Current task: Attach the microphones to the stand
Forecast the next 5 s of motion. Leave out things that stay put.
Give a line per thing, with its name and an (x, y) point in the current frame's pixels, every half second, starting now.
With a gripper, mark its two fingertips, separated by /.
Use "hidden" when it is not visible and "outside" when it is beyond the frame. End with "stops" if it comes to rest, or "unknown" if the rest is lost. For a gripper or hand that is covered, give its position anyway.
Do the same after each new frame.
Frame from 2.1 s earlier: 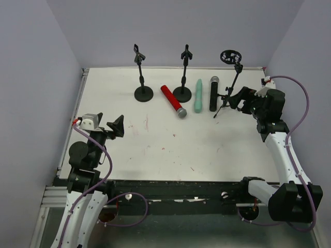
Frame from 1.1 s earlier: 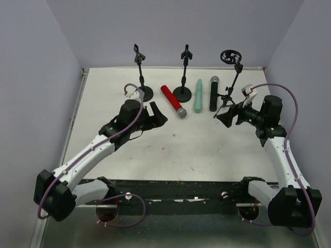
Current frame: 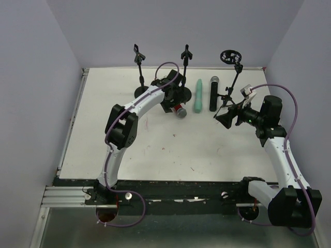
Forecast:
red glitter microphone: (174, 102) (174, 102) (174, 102) (171, 111) (161, 124) (159, 123) (161, 122) (168, 126) (177, 136) (185, 146) (189, 148)
robot's left gripper: (172, 111)/(184, 104) (174, 112)/(185, 105) (177, 113)/(184, 109) (174, 121)/(180, 117) (160, 136)/(172, 131) (156, 130)/(166, 127) (157, 129)/(163, 128) (174, 135)/(178, 137) (185, 151)/(188, 152) (188, 154)/(191, 154) (184, 141)/(191, 144)
robot's right gripper: (216, 117)/(228, 108) (216, 117)/(227, 109) (216, 118)/(226, 109) (215, 119)/(226, 110) (215, 119)/(225, 110) (215, 120)/(225, 110) (214, 120)/(224, 111) (214, 143)/(214, 124) (205, 151)/(197, 131) (199, 151)/(194, 140) (199, 156)/(195, 147)

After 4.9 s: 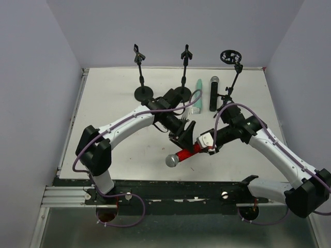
red glitter microphone: (189, 151) (189, 139) (179, 110) (177, 110) (176, 112) (176, 112) (164, 113) (143, 119) (139, 132) stops
robot's left gripper: (187, 149)/(193, 151) (154, 119)/(163, 127) (149, 126)/(154, 132) (173, 111)/(177, 115) (173, 105)/(176, 107) (173, 104)/(175, 105) (164, 103)/(168, 106) (142, 113)/(149, 117) (138, 125)/(145, 131) stops
robot's right gripper: (199, 152)/(195, 143) (196, 147)/(195, 138) (183, 121)/(183, 115) (181, 123)/(180, 120) (181, 123)/(180, 119) (181, 124)/(180, 120) (186, 121)/(185, 112) (205, 74)/(220, 63) (231, 77)/(248, 73) (227, 92)/(240, 87) (230, 80)/(236, 76)

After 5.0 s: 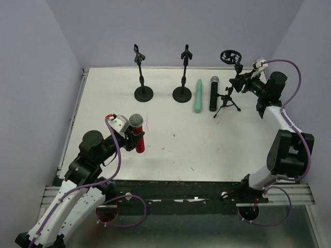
red glitter microphone: (138, 133) (138, 133) (139, 132) (140, 132) (149, 115) (158, 97) (169, 84) (176, 83) (183, 82) (184, 83) (184, 85)
black tripod stand with ring mount: (231, 84) (230, 86) (221, 103) (201, 123) (200, 125) (200, 127) stops
robot's left gripper: (138, 126)/(145, 132) (138, 126)/(144, 131) (139, 126)/(145, 132) (141, 125)/(147, 131) (145, 121)/(151, 126) (155, 93)/(160, 99) (172, 74)/(177, 78) (182, 72)/(186, 76) (183, 72)/(188, 77) (187, 76)/(191, 82) (187, 79)/(191, 85)
robot's right gripper: (230, 80)/(236, 76) (232, 80)/(233, 80) (227, 99)/(228, 98) (207, 117)/(207, 115) (202, 127)/(202, 125) (203, 136)/(202, 125) stops

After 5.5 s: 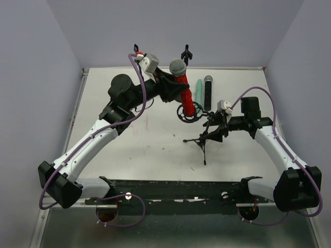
red glitter microphone: (184, 88) (187, 95) (189, 106) (189, 107) (190, 107) (190, 107) (201, 96) (231, 60) (250, 44) (261, 49) (270, 53)
black tripod stand with ring mount: (199, 129) (200, 131) (200, 131) (200, 131) (200, 131) (200, 131) (210, 128) (234, 94) (246, 74) (249, 80) (252, 84)
robot's left gripper: (185, 80)/(189, 85) (188, 87)/(193, 93) (190, 100)/(195, 106) (190, 103)/(195, 108) (183, 103)/(193, 114) (149, 107)/(164, 121) (134, 113)/(151, 126) (134, 113)/(151, 126) stops
robot's right gripper: (203, 137)/(203, 125) (203, 137)/(203, 126) (203, 138)/(203, 127) (203, 140)/(203, 125) (205, 136)/(206, 119) (206, 127)/(206, 122) (217, 116)/(217, 116) (239, 83)/(239, 83) (250, 67)/(250, 67) (248, 72)/(253, 70) (246, 76)/(257, 72)

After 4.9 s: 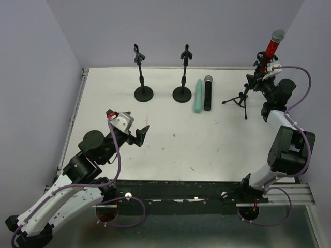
black round-base clip stand: (184, 78) (184, 78) (184, 78) (184, 78) (184, 78) (184, 78) (184, 78) (184, 78) (184, 78) (185, 77) (175, 94)
robot's left gripper: (132, 112)/(149, 125) (131, 112)/(149, 125) (131, 104)/(149, 110) (147, 94)/(162, 99) (155, 93)/(169, 98) (168, 91)/(181, 99) (178, 78)/(190, 85) (180, 65)/(192, 69) (180, 61)/(190, 63) (184, 60)/(187, 61) (178, 73)/(181, 75)
robot's right gripper: (247, 75)/(255, 72) (249, 84)/(266, 80) (241, 104)/(258, 97) (231, 117)/(242, 109) (230, 118)/(240, 110) (229, 120)/(238, 112) stops

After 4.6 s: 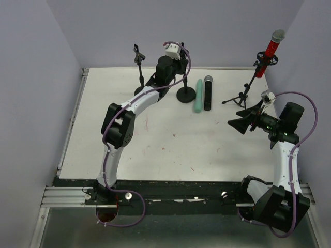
black round-base clip stand: (185, 76) (173, 96) (172, 112) (174, 121) (175, 130) stops
black microphone with silver head: (208, 93) (209, 93) (209, 93) (209, 93) (209, 93) (209, 93) (209, 93) (209, 93) (209, 93) (210, 91) (210, 84)
mint green microphone: (199, 96) (200, 96) (201, 96) (201, 96) (201, 96) (201, 96) (201, 96) (201, 96) (200, 96) (195, 95) (191, 95)
robot's left gripper: (184, 60)/(186, 60) (176, 77)/(179, 79) (176, 111)/(178, 114) (179, 119)/(181, 122) (180, 118)/(183, 125) (162, 116)/(173, 131) (134, 115)/(150, 128) (127, 123)/(143, 134) stops
robot's right gripper: (229, 121)/(237, 113) (229, 121)/(236, 113) (229, 121)/(236, 113) (229, 121)/(236, 114) (228, 122)/(236, 114) (228, 124)/(236, 115) (211, 113)/(220, 102) (199, 97)/(214, 95) (204, 96)/(215, 96) (206, 100)/(213, 100) (207, 96)/(214, 96)

